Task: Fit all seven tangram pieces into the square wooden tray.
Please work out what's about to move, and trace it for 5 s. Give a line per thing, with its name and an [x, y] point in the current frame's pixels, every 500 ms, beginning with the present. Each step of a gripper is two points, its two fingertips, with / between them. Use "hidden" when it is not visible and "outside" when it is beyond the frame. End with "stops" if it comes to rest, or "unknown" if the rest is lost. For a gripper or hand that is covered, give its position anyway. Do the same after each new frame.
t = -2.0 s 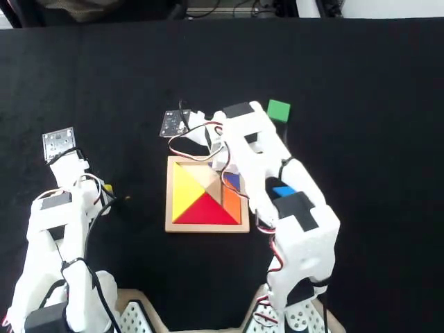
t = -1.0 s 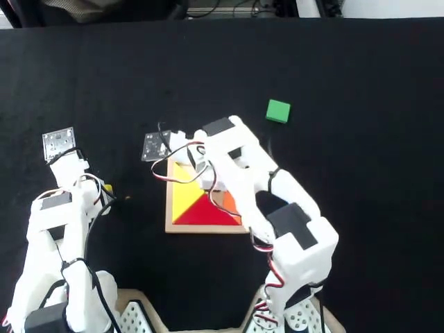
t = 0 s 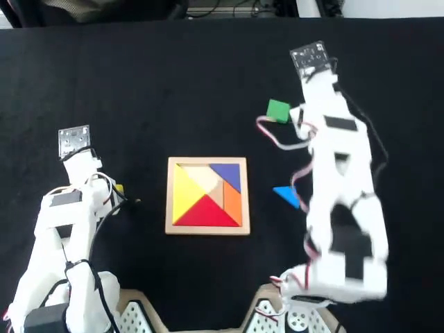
green square: [278, 111] [278, 111] [277, 115] [276, 122] [275, 126] [257, 135] [238, 144] [234, 146] hidden [234, 146] [234, 146]
left gripper: [105, 210]/[96, 211] [105, 210]/[96, 211] [105, 210]/[97, 211] [105, 210]/[97, 211] [105, 210]/[97, 211] [120, 202]/[111, 202] [134, 194]/[125, 194] [196, 171]/[182, 170] [240, 152]/[215, 150] [243, 143]/[221, 144] [241, 144]/[221, 144]
right gripper: [313, 146]/[322, 144] [298, 120]/[307, 116] [278, 121]/[286, 115] [271, 123]/[278, 117] [294, 126]/[302, 121] [300, 118]/[309, 114] [306, 109]/[316, 107] [328, 150]/[337, 148] [315, 197]/[325, 195] [311, 207]/[321, 206] [311, 207]/[321, 206]

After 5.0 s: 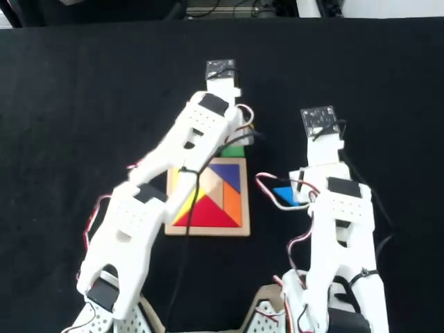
green square: [234, 146] [229, 147] [229, 147] [229, 143] [225, 138] [219, 140] hidden hidden hidden hidden hidden
left gripper: [241, 144]/[221, 144] [239, 147]/[217, 148] [239, 147]/[217, 147] [240, 144]/[218, 141] [236, 142]/[215, 134] [227, 151]/[208, 140] [221, 165]/[203, 153] [215, 179]/[198, 167] [213, 186]/[196, 173] [214, 187]/[198, 174] [218, 188]/[201, 175]
right gripper: [311, 207]/[321, 206] [311, 207]/[321, 206] [311, 207]/[321, 206] [315, 209]/[325, 207] [322, 210]/[331, 210] stops

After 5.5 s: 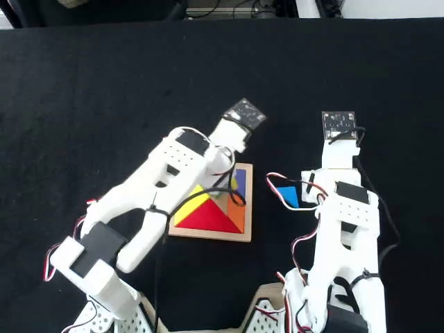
orange parallelogram: [236, 209] [236, 209] [236, 209] [237, 212] [238, 215] [235, 208] [231, 199] [231, 199] [234, 205] stops
small brown triangle: [222, 199] [222, 199] [222, 199] [224, 202] [225, 205] [221, 200] [215, 192] [215, 192] [219, 197] stops
purple triangle: [236, 179] [236, 179] [236, 179] [238, 182] [240, 185] [233, 179] [224, 170] [224, 170] [230, 176] [233, 179] [233, 179]
green square: [213, 182] [213, 182] [213, 182] [216, 185] [218, 187] [211, 183] [203, 178] [203, 179] [208, 182] [211, 185] [211, 185]
left gripper: [221, 189]/[204, 176] [206, 179]/[193, 170] [191, 169]/[182, 164] [192, 173]/[183, 168] [193, 178]/[185, 173] [187, 178]/[179, 173] [179, 177]/[171, 172] [180, 178]/[173, 172] [185, 177]/[177, 171] [164, 174]/[156, 169] [111, 203]/[100, 200]

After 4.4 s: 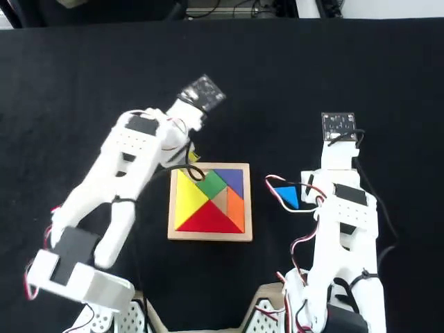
left gripper: [176, 169]/[169, 163] [114, 198]/[103, 194] [99, 223]/[89, 225] [98, 225]/[88, 228] [100, 225]/[91, 227] stops
right gripper: [321, 210]/[331, 210] [322, 203]/[332, 202] [300, 208]/[312, 201] [291, 213]/[307, 199] [290, 208]/[306, 195] [289, 204]/[305, 191] [288, 202]/[303, 189] [287, 201]/[300, 190] [288, 201]/[299, 190] [290, 201]/[301, 191] [292, 202]/[303, 191]

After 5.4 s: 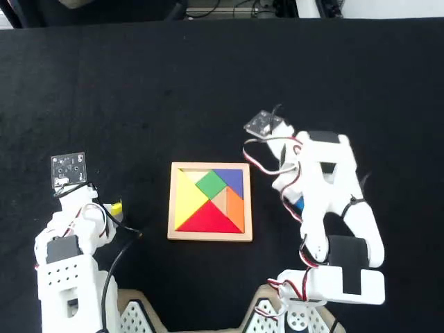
small blue triangle: [297, 198] hidden hidden hidden hidden [198, 171] [198, 171] [196, 173] stops
right gripper: [293, 202]/[304, 191] [252, 191]/[258, 179] [216, 180]/[220, 167] [199, 178]/[202, 165] [195, 179]/[199, 162] [200, 164]/[205, 151] [208, 166]/[213, 156] [203, 168]/[207, 160] [204, 172]/[208, 164] [209, 177]/[213, 169] [206, 178]/[210, 170]

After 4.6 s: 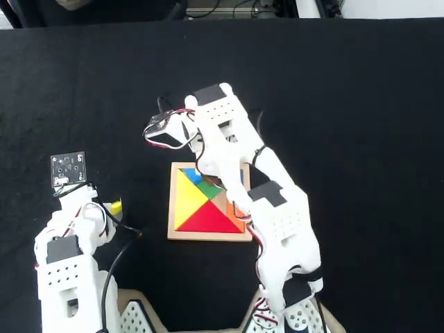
purple triangle: [233, 179] [233, 179] [233, 179] [233, 179] [233, 179] [230, 178] [227, 177] [224, 176] hidden [224, 176] [225, 170]
green square: [211, 185] [211, 185] [211, 185] [211, 185] [211, 185] [208, 185] [205, 185] [203, 185] [203, 185] [203, 185] [203, 178]
small blue triangle: [194, 174] [194, 174] [194, 174] [194, 174] [194, 174] [190, 175] [187, 176] [185, 176] [185, 176] [185, 176] [185, 169]
left gripper: [103, 225]/[94, 226] [103, 225]/[94, 226] [103, 225]/[94, 226] [103, 225]/[94, 226] [103, 225]/[94, 226] [103, 225]/[94, 226] [103, 225]/[94, 226] [108, 225]/[98, 226] [136, 235]/[126, 233] [100, 228]/[91, 231] [91, 226]/[82, 229]
right gripper: [210, 178]/[214, 170] [205, 178]/[209, 170] [201, 174]/[204, 166] [203, 176]/[206, 168] [249, 182]/[254, 176] [262, 189]/[268, 183] [276, 196]/[283, 190] [282, 213]/[290, 207] [261, 241]/[268, 235] [223, 247]/[228, 240] [215, 241]/[219, 233]

